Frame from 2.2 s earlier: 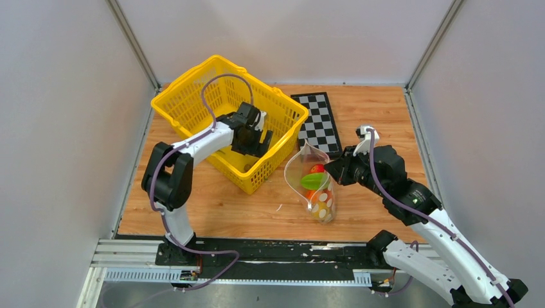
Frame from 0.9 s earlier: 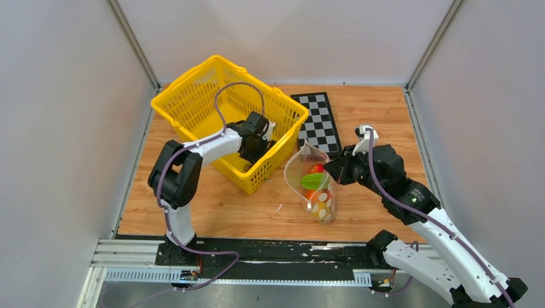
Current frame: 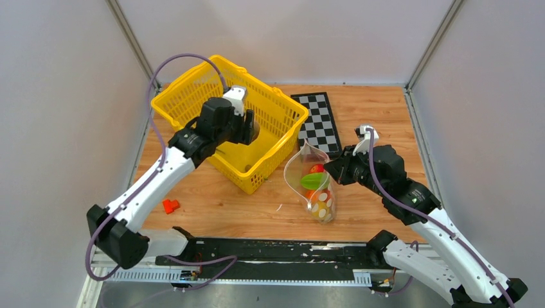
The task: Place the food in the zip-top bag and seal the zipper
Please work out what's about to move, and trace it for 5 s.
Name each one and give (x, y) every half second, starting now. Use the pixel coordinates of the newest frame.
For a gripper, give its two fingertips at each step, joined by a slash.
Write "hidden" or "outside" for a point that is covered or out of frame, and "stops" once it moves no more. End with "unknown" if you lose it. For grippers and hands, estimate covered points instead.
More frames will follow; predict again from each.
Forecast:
round brown potato: (251, 130) (278, 146) (302, 160) (310, 166) (307, 184) (306, 190) stops
robot's left gripper: (238, 128)/(255, 132) (274, 141)/(286, 153) (293, 153)/(303, 167) (302, 161)/(311, 175) (298, 158)/(310, 174) (288, 149)/(304, 168) (244, 121)/(269, 127) (217, 110)/(239, 104) (201, 133)/(220, 129) (198, 149)/(214, 144) (202, 152)/(211, 148)

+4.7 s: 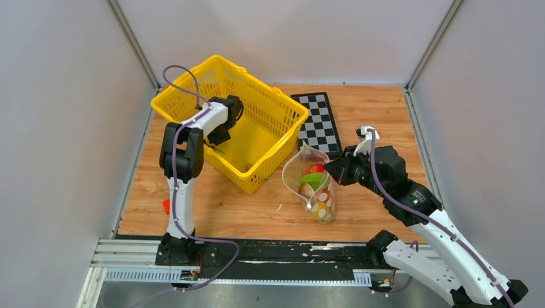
orange carrot: (214, 148) (216, 148) (227, 150) (238, 151) (237, 151) (235, 151) (232, 125) (243, 110) (275, 135) (299, 160) (303, 165)
robot's left gripper: (199, 150)/(214, 145) (203, 152)/(212, 148) (226, 145)/(236, 142) (233, 144)/(248, 141) (231, 144)/(241, 142) (234, 145)/(235, 144) (229, 119)/(231, 118) (240, 104)/(241, 104) (273, 132)/(274, 132) (300, 154)/(300, 154) (301, 161)/(303, 162)

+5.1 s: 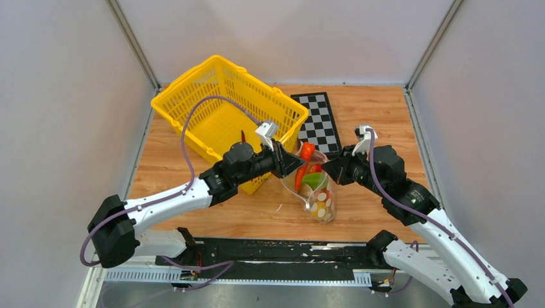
thin red chili pepper: (244, 140) (244, 140) (244, 140) (244, 140) (244, 140) (244, 140) (244, 141) (244, 142) (245, 134) (247, 117) (257, 114)
robot's left gripper: (303, 160)/(305, 161) (302, 166)/(307, 169) (290, 148)/(306, 158) (232, 109)/(258, 108) (223, 135)/(246, 132) (233, 137)/(250, 135) (239, 143)/(249, 142) (244, 142)/(244, 142) (246, 135)/(246, 135) (250, 119)/(250, 119) (252, 114)/(252, 114)

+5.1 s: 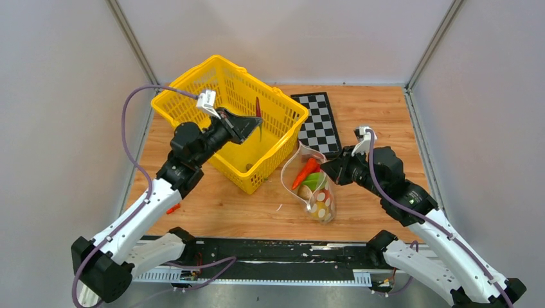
clear zip-top bag: (311, 183) (311, 183) (311, 183) (310, 186) (305, 200) (303, 213) (303, 210) (301, 206) (297, 201) (294, 197) (291, 195)
round brown potato: (305, 191) (305, 191) (305, 191) (304, 193) (301, 208) (302, 231) (304, 228) (304, 224) (302, 220) (300, 215) (297, 212)
orange carrot: (305, 173) (305, 173) (305, 173) (303, 176) (292, 192) (281, 218) (282, 217) (280, 212) (278, 206) (276, 201) (274, 197)
thin red chili pepper: (259, 115) (297, 155) (307, 168) hidden (303, 184) (287, 208) (286, 205) (287, 201) (288, 197) (284, 194) (282, 191)
robot's left gripper: (260, 118)/(260, 118) (298, 158)/(298, 158) (308, 172)/(309, 172) (299, 162)/(314, 170) (280, 149)/(298, 168) (271, 171)/(274, 203) (279, 191)/(277, 213) (281, 191)/(281, 191) (266, 180)/(266, 180) (262, 173)/(262, 173) (259, 169)/(259, 169)
robot's right gripper: (322, 165)/(322, 165) (321, 165)/(322, 164) (323, 165)/(323, 165) (323, 166)/(323, 165) (314, 181)/(314, 180) (310, 185)/(311, 184) (309, 183)/(309, 182) (309, 182)/(313, 172) (326, 188)/(340, 167) (325, 208)/(334, 184) (318, 208)/(323, 195)

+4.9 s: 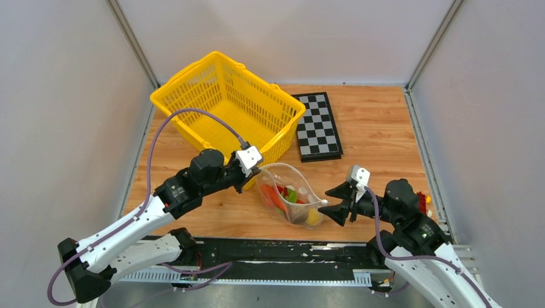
round brown potato: (297, 212) (296, 212) (295, 209) (295, 206) (295, 203) (295, 204) (295, 205) (295, 205) (297, 203) (300, 199) (302, 200)
robot's left gripper: (259, 170)/(259, 170) (258, 169)/(258, 169) (258, 167)/(258, 167) (255, 156)/(267, 173) (299, 161)/(302, 186) (321, 184)/(319, 201) (324, 194)/(323, 204) (324, 197)/(323, 199) (317, 194)/(317, 196) (297, 185)/(297, 186) (306, 187)/(306, 188)
robot's right gripper: (318, 208)/(324, 193) (317, 208)/(320, 200) (317, 204)/(317, 203) (318, 201)/(318, 200) (317, 199)/(317, 198) (316, 200)/(317, 199) (317, 200)/(317, 199) (318, 200)/(318, 199) (319, 199)/(319, 198) (324, 194)/(324, 193) (316, 200)/(322, 184)

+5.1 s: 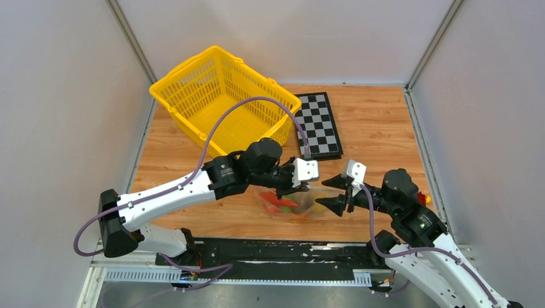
clear zip-top bag: (295, 202) (296, 202) (302, 201) (301, 199) (301, 201) (302, 202) (302, 203) (303, 202) (307, 198) (318, 185) (325, 179)
round brown potato: (302, 200) (304, 202) (313, 203) (309, 205) (309, 207) (309, 206) (310, 206) (310, 205) (315, 200) (322, 195) (331, 189)
orange carrot: (280, 200) (283, 201) (289, 202) (288, 200) (289, 202) (289, 202) (290, 202) (292, 201) (296, 196) (307, 182) (313, 175)
robot's left gripper: (308, 188)/(308, 189) (308, 187)/(308, 188) (287, 180)/(288, 182) (290, 183)/(290, 184) (290, 184)/(291, 185) (291, 183)/(291, 184) (291, 183)/(292, 184) (290, 182)/(290, 183) (276, 177)/(277, 178) (274, 161)/(282, 177) (265, 148)/(281, 172)
robot's right gripper: (315, 198)/(320, 183) (317, 189)/(317, 188) (325, 182)/(326, 181) (312, 195)/(317, 176) (308, 193)/(312, 172) (300, 190)/(301, 179) (296, 189)/(297, 182) (302, 182)/(302, 181) (310, 176)/(311, 175) (322, 167)/(322, 166) (333, 162)/(333, 161)

